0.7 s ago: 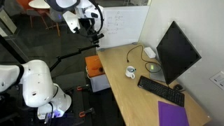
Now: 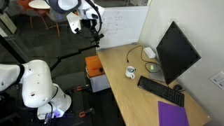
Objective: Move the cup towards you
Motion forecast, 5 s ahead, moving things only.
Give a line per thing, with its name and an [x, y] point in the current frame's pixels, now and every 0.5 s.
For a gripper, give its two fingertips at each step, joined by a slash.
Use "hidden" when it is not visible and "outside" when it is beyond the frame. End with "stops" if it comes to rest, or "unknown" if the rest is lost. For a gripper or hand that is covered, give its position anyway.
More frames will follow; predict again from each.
white mug with a marker inside: [130, 72] [130, 72] [130, 72] [130, 72] [130, 72] [130, 72] [130, 72] [130, 72] [131, 73] [132, 73] [133, 79]
gripper: [99, 43]/[94, 35] [114, 57]/[113, 49] [120, 70]/[123, 63] [121, 75]/[127, 70] [120, 75]/[126, 70] [122, 74]/[127, 70] [125, 74]/[130, 70] [125, 74]/[129, 72] [127, 73]/[128, 73] [128, 75]/[129, 75] [130, 80]/[131, 80]

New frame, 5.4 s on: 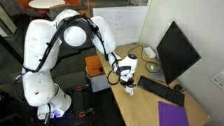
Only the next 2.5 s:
white mug with a marker inside: [130, 88] [122, 92] [120, 90] stops
gripper: [126, 87]/[127, 87] [118, 90]/[119, 91] [116, 89]/[117, 89] [115, 87]/[118, 87] [114, 84]/[123, 83] unknown

